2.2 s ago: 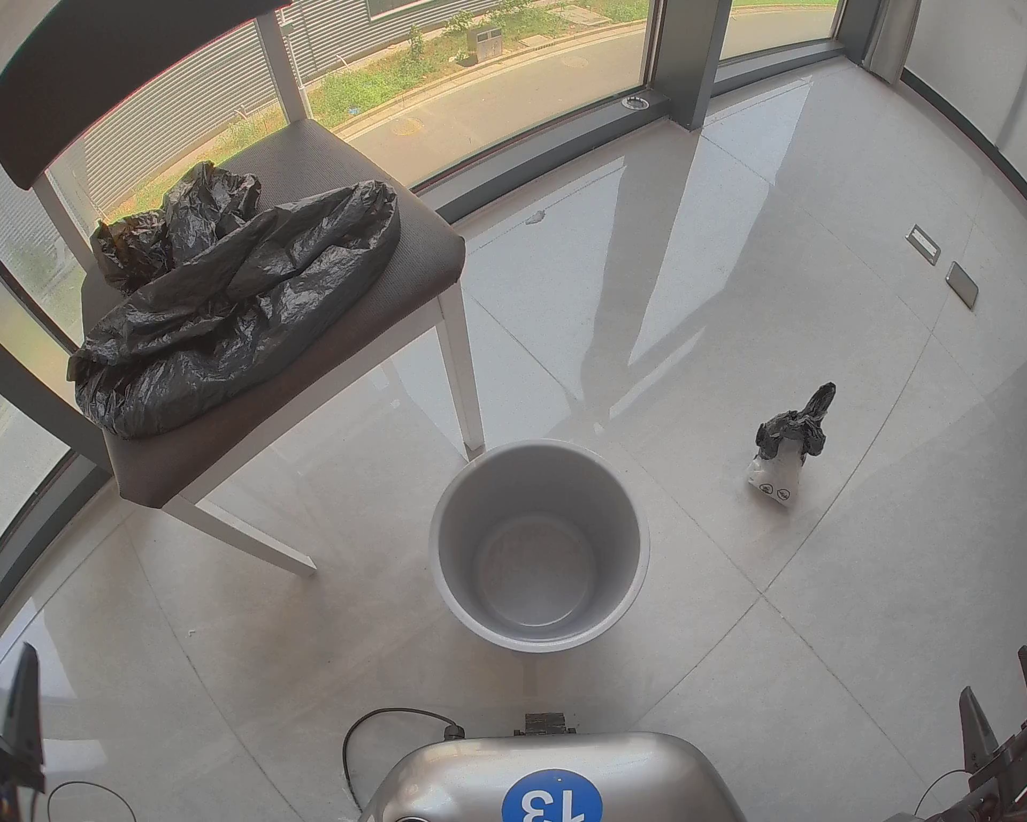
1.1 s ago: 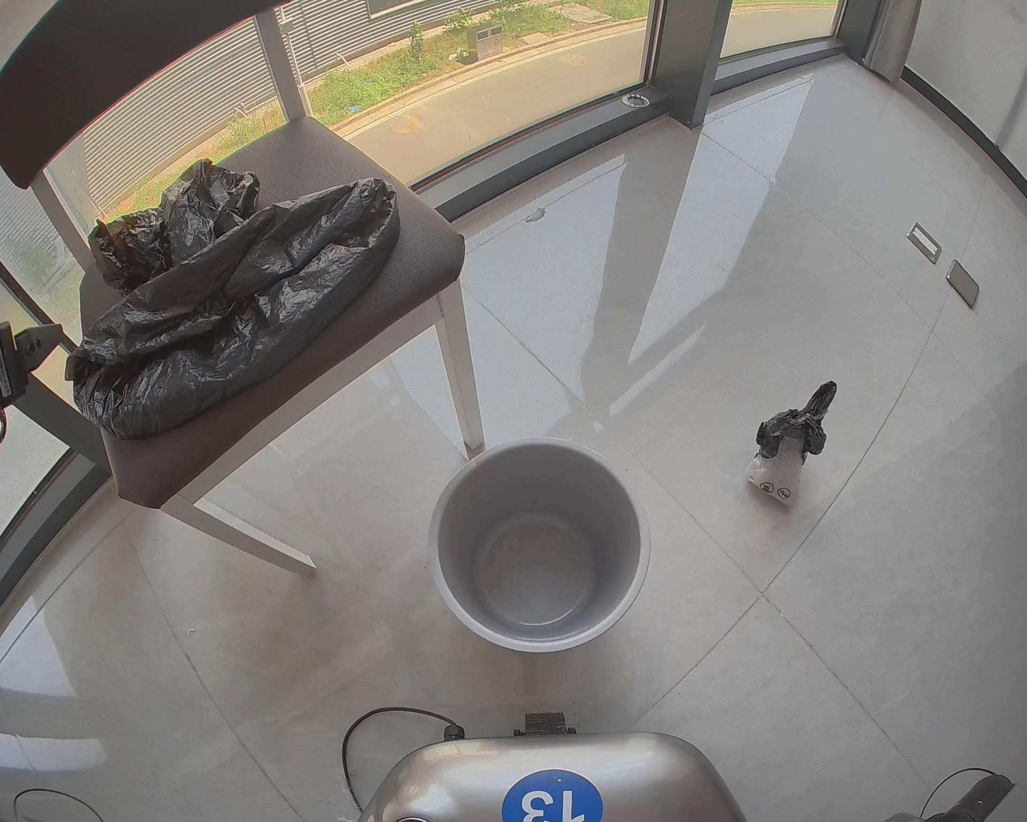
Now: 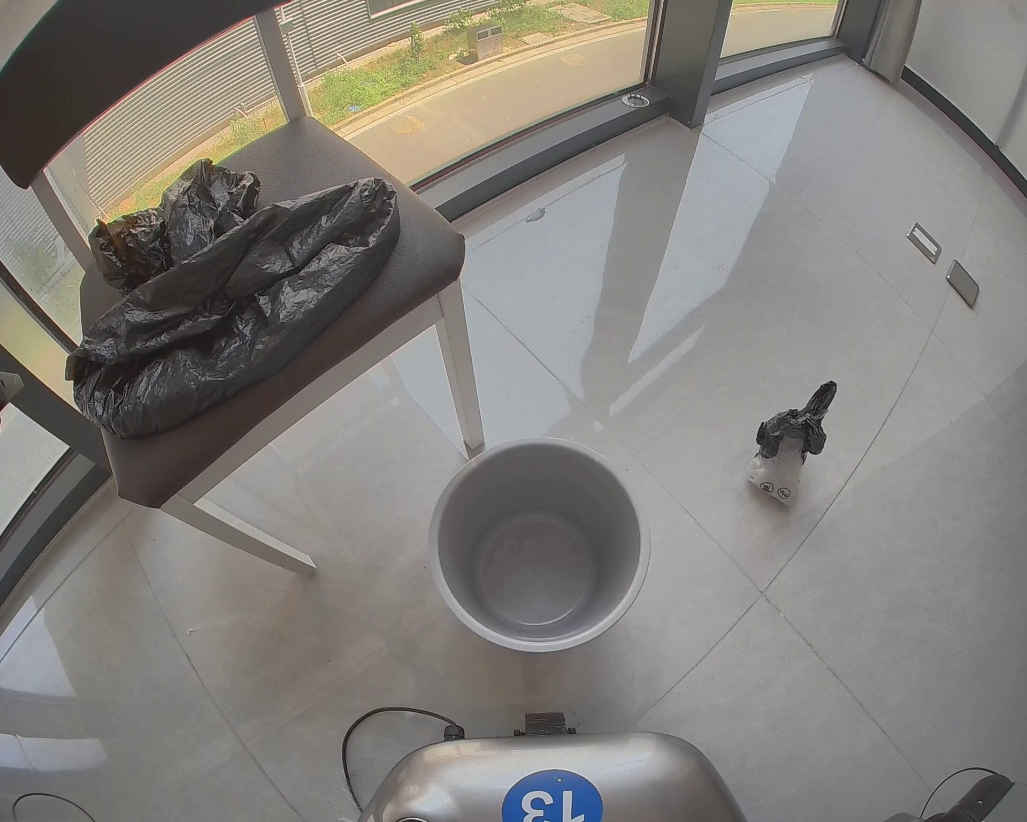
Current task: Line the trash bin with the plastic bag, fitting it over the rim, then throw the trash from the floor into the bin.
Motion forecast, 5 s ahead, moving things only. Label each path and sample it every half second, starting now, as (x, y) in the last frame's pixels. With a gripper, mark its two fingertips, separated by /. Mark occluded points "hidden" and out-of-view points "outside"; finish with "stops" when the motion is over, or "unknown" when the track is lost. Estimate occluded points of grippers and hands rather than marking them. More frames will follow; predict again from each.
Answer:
robot's left gripper: outside/(20, 391) (2, 485)/(33, 400) (33, 482)/(54, 391) (48, 472)/(65, 379) (26, 498)/(51, 413) (4, 521)/(52, 473) (20, 499)/(60, 429) (48, 485)/(87, 411) (60, 464)/(112, 406) (65, 444)/(110, 371) (78, 438)/(123, 365)
robot's right gripper: outside outside outside outside outside outside outside (1022, 492)/outside (1021, 495)/outside (1015, 496)/outside (1007, 484)/outside

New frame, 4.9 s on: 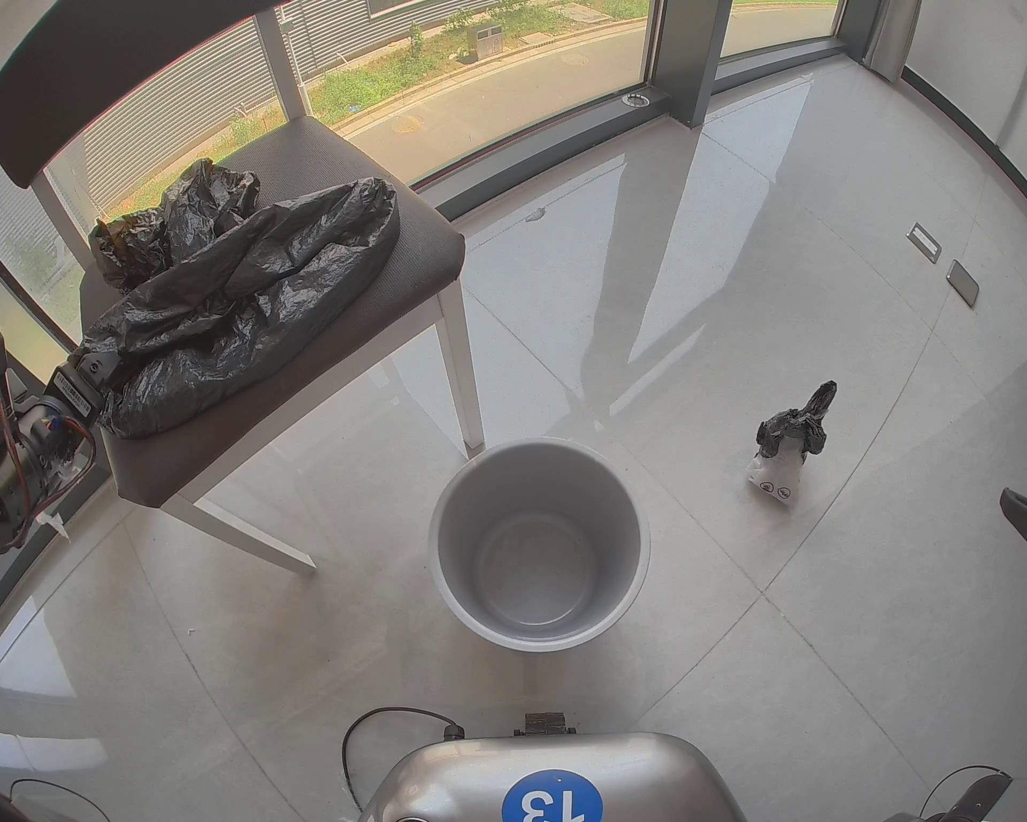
black plastic bag: (229, 299) (229, 297) (224, 297) (204, 329) (204, 348) (251, 315) (358, 210) (461, 191) (561, 228) (661, 265) (561, 211)
robot's left gripper: (75, 440)/(119, 366) (90, 428)/(119, 382) (95, 403)/(97, 400) (71, 422)/(73, 420) (76, 435)/(79, 435) (127, 162)/(129, 160) outside outside outside (695, 76)/(703, 76) (561, 21)/(568, 19)
robot's right gripper: (1009, 486)/outside (1003, 479)/outside (999, 472)/outside (991, 483)/outside (970, 493)/(1012, 427) (907, 469)/(955, 413) (803, 437)/(860, 382) (733, 425)/(798, 368) (686, 430)/(757, 365) (667, 459)/(738, 391) (658, 479)/(729, 408)

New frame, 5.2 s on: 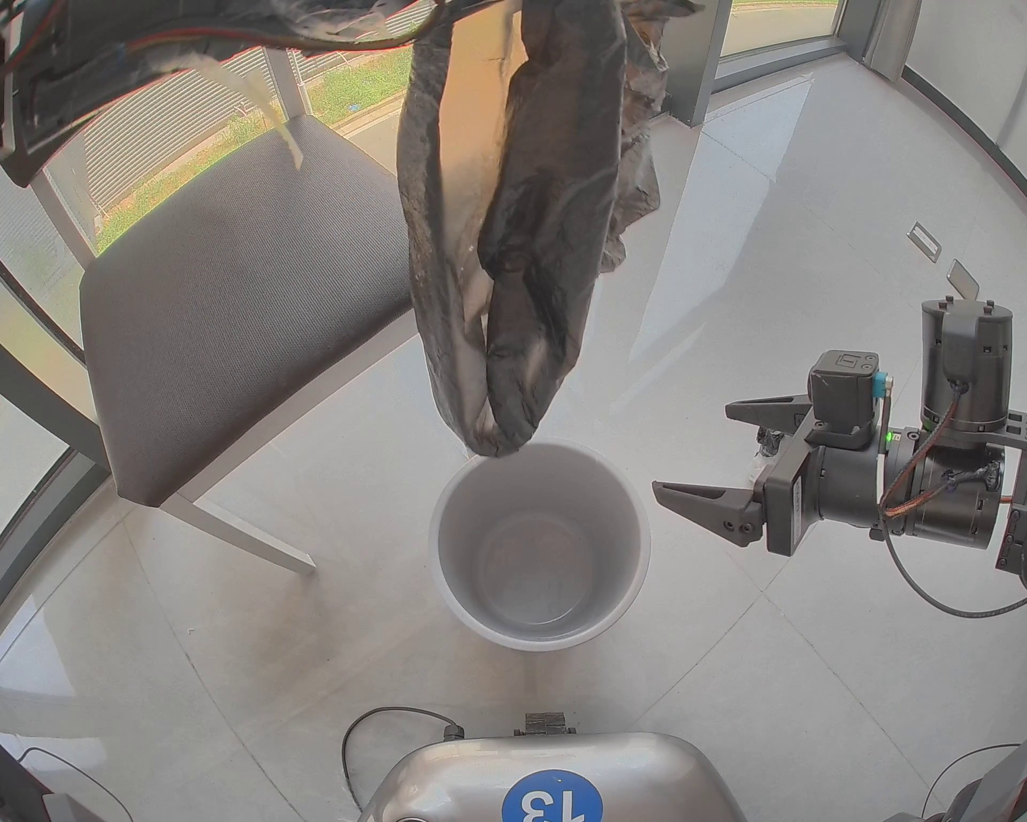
black plastic bag: (522, 189) (552, 182) (592, 185) (599, 165) (618, 228) (619, 395) (610, 492) (602, 517) (610, 540) (622, 550) (608, 545)
robot's left gripper: outside outside outside outside outside (517, 330)/(523, 330) (462, 400)/(468, 400) (486, 421)/(492, 421) (541, 475)/(546, 475) (549, 480)/(553, 480) (482, 509)/(486, 509)
robot's right gripper: (657, 484)/(728, 412) (630, 501)/(702, 426) (586, 445)/(664, 383) (617, 381)/(623, 377) (636, 420)/(640, 417) (745, 537)/(748, 533) (697, 565)/(699, 561) (647, 594)/(649, 590) (725, 608)/(728, 605) (739, 578)/(741, 575) (712, 575)/(715, 572)

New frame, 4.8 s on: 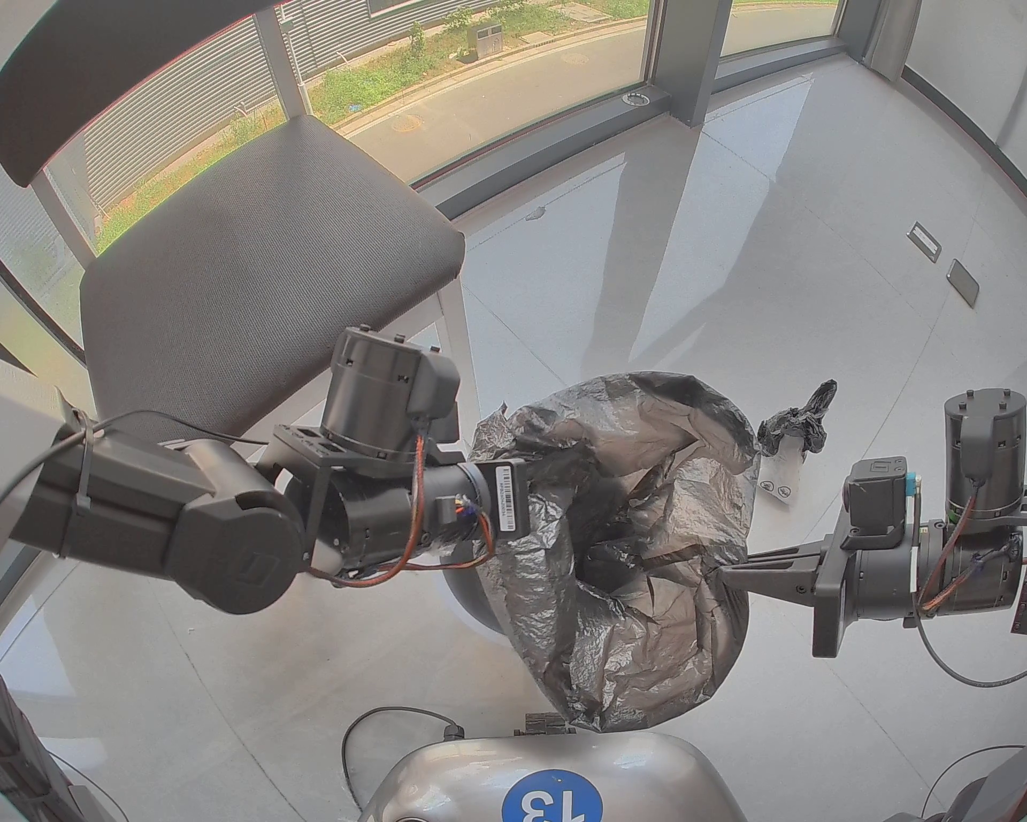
black plastic bag: (611, 544) (603, 545) (599, 545) (596, 544) (579, 537) (574, 513) (559, 544) (534, 543) (526, 538) stops
robot's left gripper: (513, 493)/(517, 493) (466, 504)/(470, 504) (490, 499)/(494, 499) (473, 517)/(477, 517) (449, 509)/(452, 509) (445, 494)/(449, 494) (428, 530)/(432, 530) (429, 506)/(433, 506) (402, 481)/(405, 481) (398, 482)/(402, 482) (387, 474)/(413, 475)
robot's right gripper: (724, 571)/(726, 568) (697, 574)/(699, 571) (724, 546)/(726, 543) (710, 555)/(712, 552) (701, 524)/(703, 522) (706, 504)/(709, 502) (702, 578)/(705, 576) (700, 574)/(702, 572) (703, 559)/(705, 556) (705, 555)/(707, 553) (708, 550)/(710, 548)

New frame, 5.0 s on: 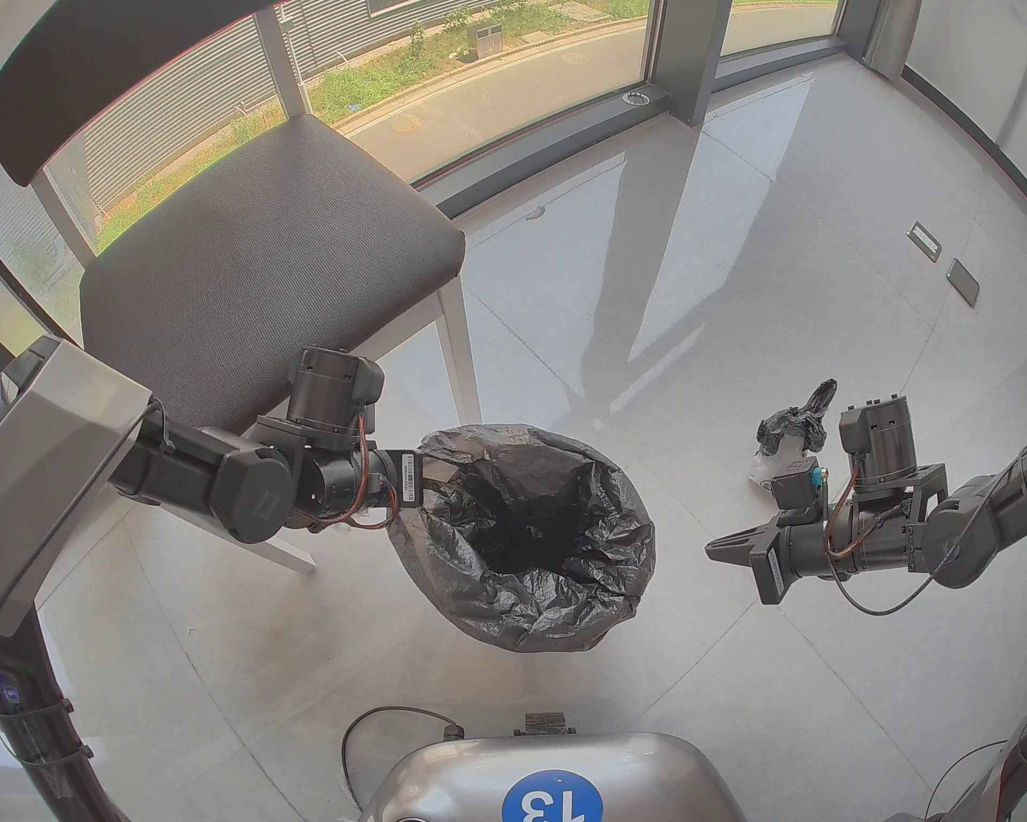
robot's left gripper: (387, 474)/(413, 475) (371, 475)/(456, 481) (391, 487)/(483, 505) (397, 480)/(491, 499) (389, 459)/(488, 477) (379, 438)/(481, 455) (400, 425)/(505, 442) (412, 422)/(518, 440) (414, 430)/(520, 446) (417, 432)/(522, 450) (417, 438)/(522, 456)
robot's right gripper: (708, 550)/(710, 548) (715, 543)/(717, 540) (744, 553)/(747, 551) (772, 514)/(774, 512) (825, 451)/(827, 450) (827, 415)/(829, 414) (810, 433)/(812, 432) (795, 455)/(797, 453) (793, 454)/(795, 453) (775, 455)/(816, 435) (786, 454)/(801, 446)

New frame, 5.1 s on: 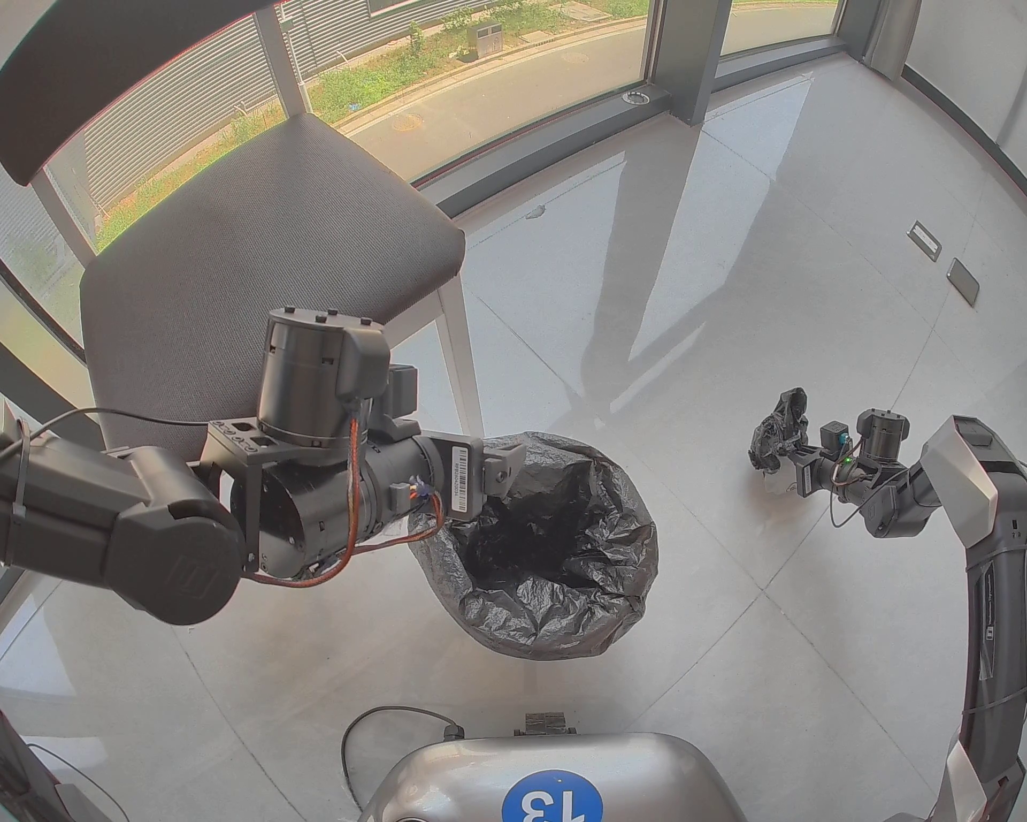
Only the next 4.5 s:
crumpled black and white trash: (777, 437) (784, 433) (802, 424) (790, 439) (723, 494) (649, 518) (581, 518) (556, 537) (531, 556) (517, 567)
robot's left gripper: (417, 439)/(521, 457) (417, 444)/(521, 463) (421, 448)/(527, 468) (422, 466)/(527, 490) (426, 465)/(531, 498) (374, 447)/(476, 491) (341, 418)/(445, 460) (329, 407)/(433, 446) (315, 398)/(420, 435) (177, 385)/(282, 417)
robot's right gripper: (792, 452)/(797, 449) (806, 440)/(808, 439) (852, 412)/(854, 410) (836, 404)/(838, 401) (784, 477)/(785, 473) (693, 495)/(695, 490) (595, 500)/(597, 495) (540, 538)/(585, 453) (606, 520)/(661, 444) (838, 489)/(893, 436)

